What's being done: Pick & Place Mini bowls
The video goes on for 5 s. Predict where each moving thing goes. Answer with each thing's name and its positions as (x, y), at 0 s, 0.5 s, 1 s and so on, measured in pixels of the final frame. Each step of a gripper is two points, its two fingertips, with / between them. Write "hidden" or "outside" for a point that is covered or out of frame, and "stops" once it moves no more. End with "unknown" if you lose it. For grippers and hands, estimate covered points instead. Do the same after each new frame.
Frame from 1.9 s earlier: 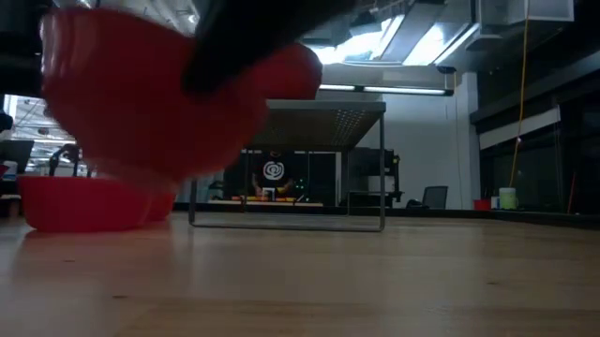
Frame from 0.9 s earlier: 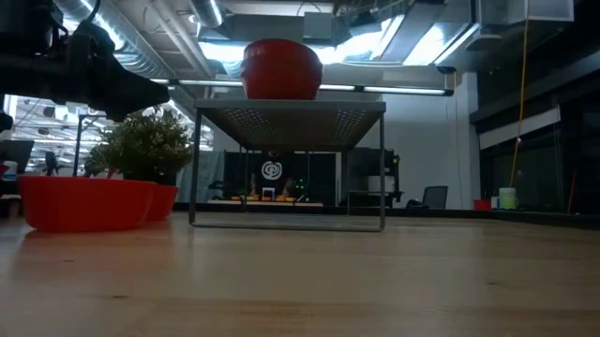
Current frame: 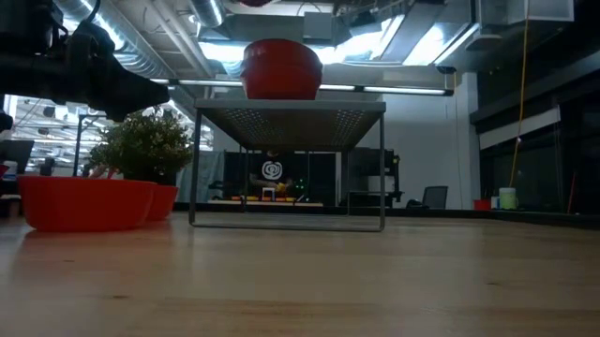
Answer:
red mini bowl: (255, 0) (269, 14) (280, 33) (286, 47) (284, 51) stops
robot's right gripper: outside (283, 8)/(283, 8) (294, 26)/(294, 26) (292, 40)/(292, 40) (292, 35)/(291, 38) (313, 6)/(312, 11) (366, 21)/(366, 29) (433, 49)/(432, 61) (465, 49)/(458, 64) (476, 33)/(469, 46) (474, 78)/(469, 83)

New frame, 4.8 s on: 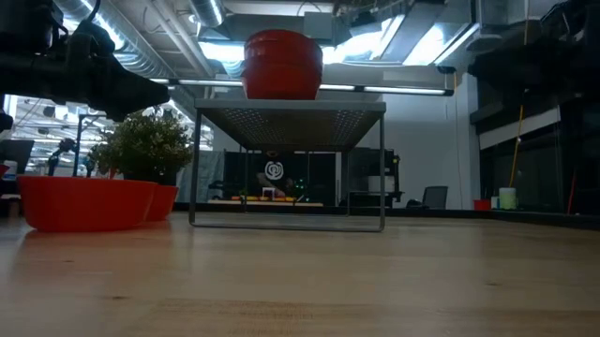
robot's left gripper: (169, 98)/(167, 91) (169, 98)/(167, 92) (169, 98)/(167, 91) (169, 98)/(167, 92) (168, 100)/(166, 85) (149, 47)/(139, 30) (159, 36)/(148, 27) (168, 29)/(154, 23) (98, 40)/(72, 23) outside outside
robot's right gripper: (476, 59)/(470, 67) (484, 72)/(475, 78) (492, 69)/(480, 74) stops

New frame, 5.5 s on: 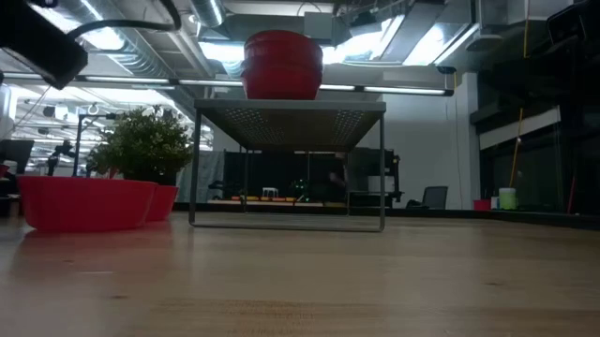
red mini bowl: hidden hidden (0, 172) (7, 103) (129, 53) (239, 23) (287, 11) (320, 3) (292, 16) (276, 24) (276, 31)
robot's left gripper: outside outside outside outside outside outside outside outside (285, 4)/(285, 4) (259, 28)/(259, 28) (262, 37)/(261, 36)

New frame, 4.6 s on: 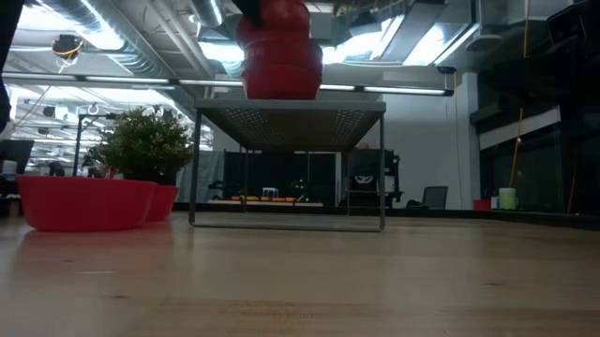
red mini bowl: (274, 25) (277, 32) (279, 39) (282, 46) stops
robot's left gripper: (259, 29)/(258, 28) (264, 36)/(262, 36) (267, 36)/(261, 35) (276, 8)/(266, 6) outside outside (153, 1)/outside (112, 47)/(100, 44) (97, 111)/(85, 112) (62, 175)/(46, 179) (88, 174)/(77, 180)

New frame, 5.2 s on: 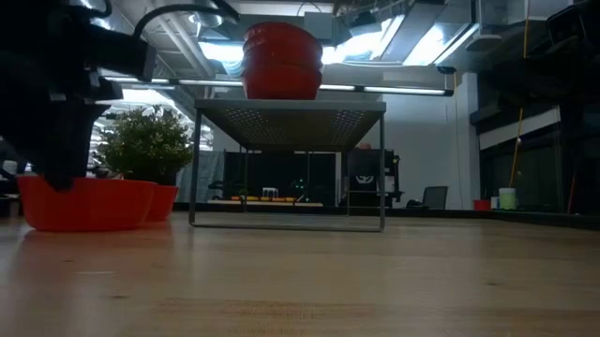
bright red flat-bottomed bowl: (86, 203) (114, 149) (142, 95) (189, 41) (290, 0) hidden hidden (307, 7) (303, 48) (303, 83) (307, 91)
robot's left gripper: (79, 186)/(67, 192) (59, 197)/(58, 198) (64, 146)/(64, 145) outside outside outside outside outside (297, 47)/(297, 47) (299, 79)/(299, 79) (302, 89)/(302, 89)

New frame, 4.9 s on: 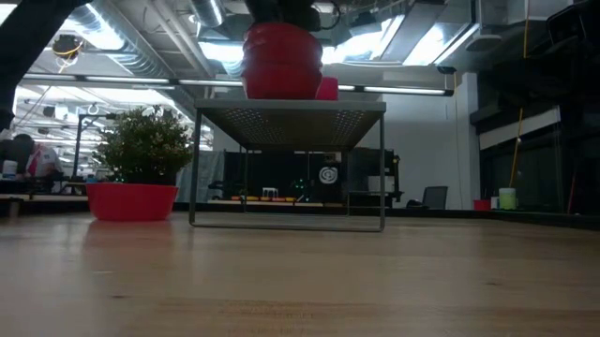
robot's left gripper: (302, 90)/(302, 90) (301, 91)/(300, 91) (310, 75)/(308, 75) (292, 13)/(290, 9) outside outside outside (217, 75)/(216, 74) (134, 126)/(132, 127) (125, 160)/(118, 163) (116, 176)/(107, 184)

